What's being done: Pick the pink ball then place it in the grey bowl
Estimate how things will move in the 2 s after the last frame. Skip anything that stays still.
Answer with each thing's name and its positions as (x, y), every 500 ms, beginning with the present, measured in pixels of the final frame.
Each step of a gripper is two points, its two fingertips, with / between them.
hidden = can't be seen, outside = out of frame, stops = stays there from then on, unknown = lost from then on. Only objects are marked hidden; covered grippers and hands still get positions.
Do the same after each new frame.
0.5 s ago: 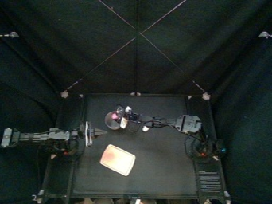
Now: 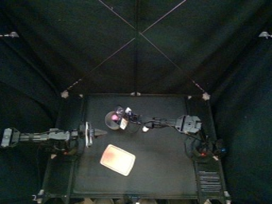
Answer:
pink ball: (115, 117) (116, 122) (116, 125) stops
right gripper: (114, 115)/(112, 121) (119, 116)/(116, 124) (132, 124)/(130, 132) (144, 129)/(143, 138) (148, 128)/(147, 138)

